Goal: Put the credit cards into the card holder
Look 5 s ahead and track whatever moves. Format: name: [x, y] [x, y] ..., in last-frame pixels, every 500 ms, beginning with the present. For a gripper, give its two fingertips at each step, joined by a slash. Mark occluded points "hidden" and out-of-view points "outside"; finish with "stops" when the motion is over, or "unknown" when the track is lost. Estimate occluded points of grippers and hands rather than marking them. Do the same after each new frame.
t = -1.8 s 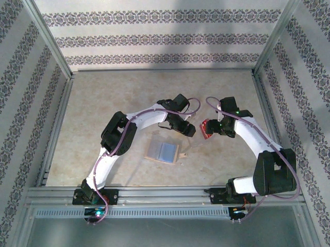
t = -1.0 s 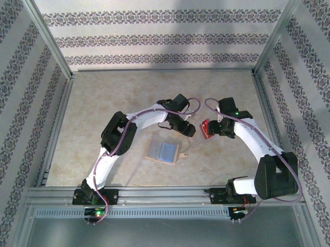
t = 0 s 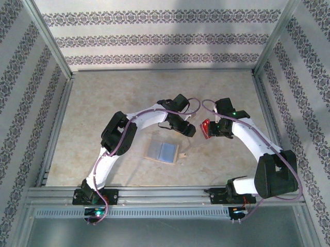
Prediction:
red VIP credit card: [207, 128] [207, 128] [207, 128] [208, 128] [208, 127] [208, 124] [206, 113] [197, 113] [183, 111] [176, 110] [174, 111]
robot's left gripper: [183, 132]/[192, 136] [183, 132]/[192, 136] [183, 132]/[192, 136] [183, 132]/[192, 136] [183, 132]/[192, 136] [183, 131]/[192, 136] [178, 116]/[191, 123] [162, 115]/[174, 123] [161, 111]/[166, 113] [166, 109]/[168, 109] [168, 110]/[169, 111]
robot's right gripper: [212, 132]/[221, 132] [212, 132]/[218, 132] [213, 132]/[217, 132] [213, 132]/[216, 132] [212, 132]/[212, 132] [211, 128]/[211, 128] [207, 119]/[207, 119] [198, 119]/[198, 119] [184, 119]/[184, 119] [178, 117]/[178, 117] [175, 119]/[176, 119]

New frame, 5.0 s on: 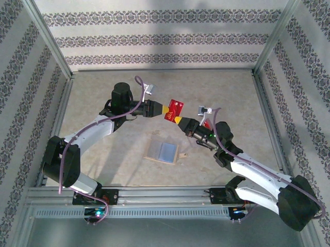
red VIP credit card: [174, 111] [173, 112] [173, 114] [175, 116] [177, 127] [174, 142] [169, 148] [164, 149] [164, 151] stops
robot's left gripper: [168, 110]/[169, 111] [169, 112]/[169, 112] [170, 114]/[170, 114] [170, 114]/[171, 114] [155, 116]/[159, 117] [146, 138]/[146, 138] [150, 147]/[150, 147] stops
robot's right gripper: [176, 119]/[176, 119] [174, 120]/[174, 120] [176, 115]/[178, 116] [176, 116]/[176, 116] [180, 127]/[180, 127] [176, 144]/[176, 144] [171, 151]/[171, 151] [164, 149]/[164, 149] [166, 152]/[166, 152] stops

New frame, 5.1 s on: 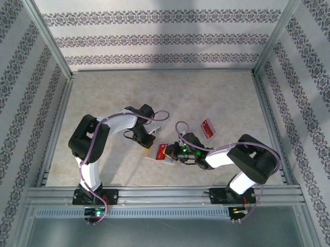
red VIP credit card: [162, 152] [162, 152] [161, 151] [161, 151] [160, 151] [160, 150] [160, 150] [158, 149] [156, 149] stops
robot's right gripper: [164, 152]/[164, 152] [165, 152]/[165, 152] [163, 151]/[163, 151] [163, 151]/[163, 151] [162, 151]/[162, 151] [162, 150]/[162, 150] [162, 149]/[162, 149] [160, 149]/[160, 150] stops

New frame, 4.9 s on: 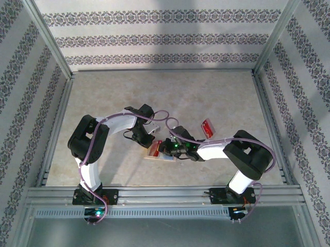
robot's left gripper: [148, 148]/[148, 148] [148, 146]/[148, 146] [145, 147]/[145, 147] [145, 147]/[146, 147] [146, 147]/[146, 147] [146, 147]/[146, 147] [143, 144]/[147, 146] [157, 139]/[162, 144] [159, 146]/[165, 150] [161, 149]/[165, 152] [161, 149]/[164, 151]
robot's right gripper: [158, 150]/[159, 150] [157, 150]/[158, 150] [158, 151]/[160, 152] [159, 150]/[160, 150] [158, 150]/[159, 150] [158, 148]/[161, 149] [168, 147]/[171, 148] [177, 149]/[180, 151] [175, 149]/[180, 151] [173, 150]/[178, 152] [172, 150]/[176, 152]

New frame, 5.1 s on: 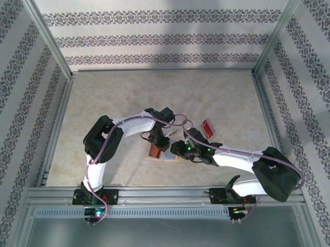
robot's left gripper: [161, 149]/[164, 151] [161, 150]/[163, 151] [161, 150]/[163, 151] [161, 150]/[163, 151] [161, 150]/[163, 151] [159, 146]/[163, 148] [151, 137]/[158, 141] [141, 130]/[151, 134] [140, 130]/[149, 134] [141, 132]/[149, 135] [140, 127]/[151, 132]
robot's right gripper: [171, 150]/[175, 152] [170, 150]/[174, 152] [169, 151]/[173, 153] [169, 151]/[172, 153] [168, 151]/[170, 153] [167, 151]/[170, 152] [162, 149]/[165, 150] [155, 149]/[159, 151] [149, 150]/[154, 152] [149, 148]/[154, 150] [165, 135]/[174, 137]

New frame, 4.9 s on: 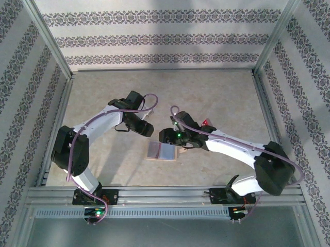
robot's left gripper: [140, 129]/[150, 134] [152, 115]/[164, 124] [176, 118]/[188, 129] [184, 125]/[194, 135] [184, 128]/[193, 137] stops
robot's right gripper: [160, 138]/[168, 139] [187, 130]/[201, 132] [206, 124]/[221, 128] [208, 125]/[222, 129] [207, 126]/[220, 129] [207, 129]/[219, 131] [209, 130]/[220, 131] [210, 130]/[220, 132] [211, 131]/[220, 132] [213, 130]/[219, 131] [213, 130]/[215, 130]

